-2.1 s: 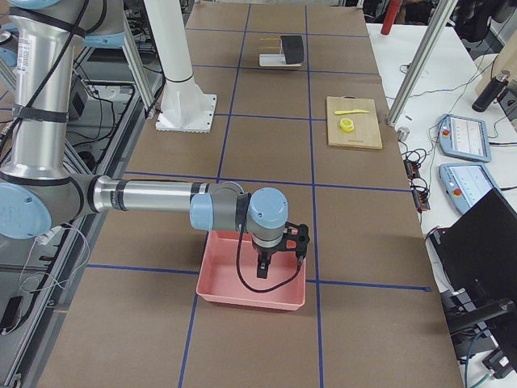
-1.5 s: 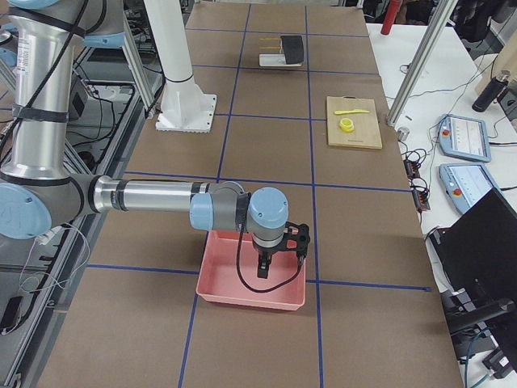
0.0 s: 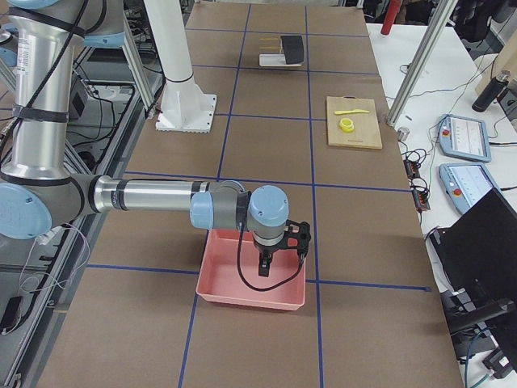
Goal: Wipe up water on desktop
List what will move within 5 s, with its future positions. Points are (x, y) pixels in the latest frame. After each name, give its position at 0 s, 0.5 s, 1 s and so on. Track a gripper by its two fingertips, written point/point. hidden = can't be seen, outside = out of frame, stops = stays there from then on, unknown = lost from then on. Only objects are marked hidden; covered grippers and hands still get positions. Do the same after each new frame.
robot's left gripper: outside outside outside outside outside/(302, 2) (293, 20)/(297, 22) (289, 29)/(292, 33) (287, 35)/(290, 39) (288, 39)/(289, 40) (288, 39)/(288, 39) (289, 34)/(289, 34)

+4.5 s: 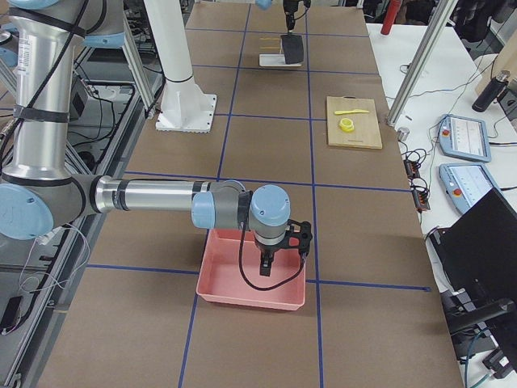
dark gray cloth: (292, 48) (293, 40) (296, 33) (302, 33) (304, 47) (305, 61) (305, 73) (302, 80) (298, 86) (287, 95) (280, 102)
robot's left gripper: (288, 39)/(288, 39) (289, 34)/(289, 34) (293, 22)/(293, 22) (301, 20)/(302, 20) (305, 31)/(305, 31) (302, 48)/(303, 48) (302, 60)/(303, 60) (300, 70)/(301, 70) (297, 74)/(298, 74) (287, 80)/(287, 80) (278, 88)/(278, 88)
robot's right gripper: (271, 239)/(267, 268) (271, 238)/(268, 267) (274, 232)/(272, 261) (281, 224)/(281, 252) (290, 202)/(292, 229) (292, 153)/(299, 176) (285, 128)/(299, 147) (282, 108)/(299, 121) (274, 97)/(289, 107) (268, 95)/(283, 104) (266, 94)/(282, 103)

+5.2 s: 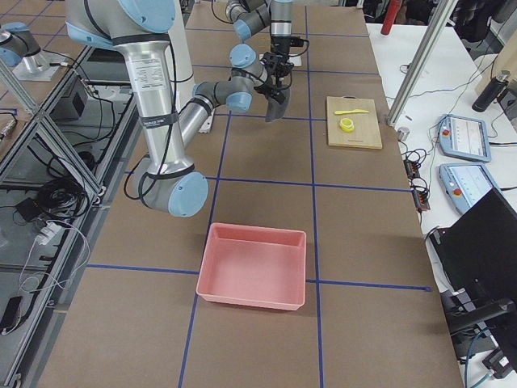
dark gray cloth: (278, 104) (277, 104) (277, 104) (277, 105) (277, 106) (287, 132) (299, 165) (293, 180) (283, 192) (272, 197) (257, 185)
robot's left gripper: (277, 89)/(277, 89) (277, 90)/(277, 90) (277, 90)/(278, 90) (277, 89)/(278, 90) (277, 86)/(291, 88) (292, 76)/(309, 77) (298, 57)/(312, 60) (297, 40)/(303, 47) (297, 33)/(301, 41) (300, 29)/(305, 36) (305, 25)/(310, 33)
robot's right gripper: (266, 94)/(281, 103) (270, 97)/(277, 101) (273, 99)/(274, 99) (273, 99)/(273, 100) (273, 102)/(273, 102) (282, 118)/(283, 119) (300, 152)/(300, 152) (296, 177)/(297, 178) (285, 182)/(285, 183) (275, 190)/(275, 191) (258, 175)/(259, 176)

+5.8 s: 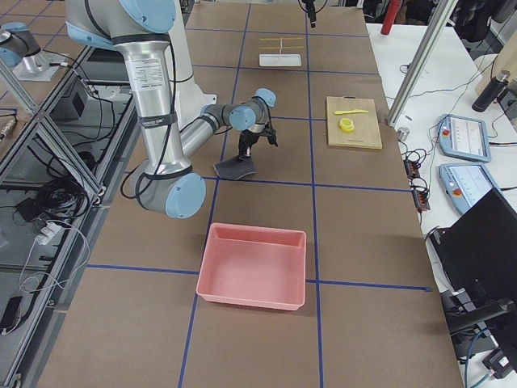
dark gray cloth: (235, 168) (255, 179) (275, 189) (280, 190) (268, 184) (255, 186) (242, 189) (257, 200) (280, 197) (302, 188) (321, 179)
robot's left gripper: (309, 19)/(312, 29) (309, 15)/(311, 25) (310, 11)/(312, 21) outside/(306, 9) outside/(302, 7) outside/(300, 6) outside/(294, 4) stops
robot's right gripper: (241, 163)/(241, 164) (263, 181)/(263, 181) (285, 187)/(285, 187) (289, 179)/(290, 180) (267, 172)/(267, 173) (239, 167)/(239, 168) (238, 176)/(238, 177) (260, 194)/(260, 195) (285, 194)/(286, 195) (315, 183)/(315, 184) (319, 169)/(319, 170)

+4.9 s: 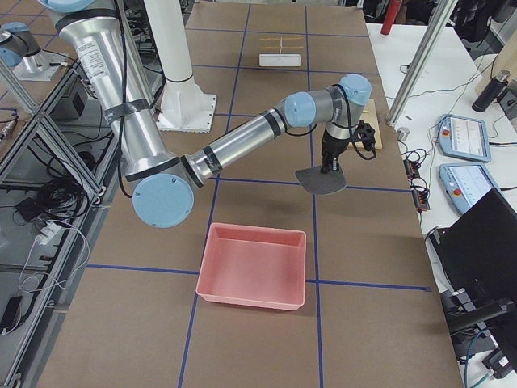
dark gray cloth: (322, 179) (299, 197) (270, 222) (255, 252) (253, 261) (253, 267) stops
robot's left gripper: outside/(293, 4) outside/(291, 4) outside/(291, 4) outside/(291, 4) outside/(291, 4) outside/(290, 3) outside outside stops
robot's right gripper: (323, 171)/(323, 172) (288, 191)/(289, 192) (268, 223)/(268, 224) (256, 238)/(256, 240) (256, 230)/(257, 252) (277, 226)/(284, 251) (292, 235)/(297, 262) (291, 245)/(292, 274) stops

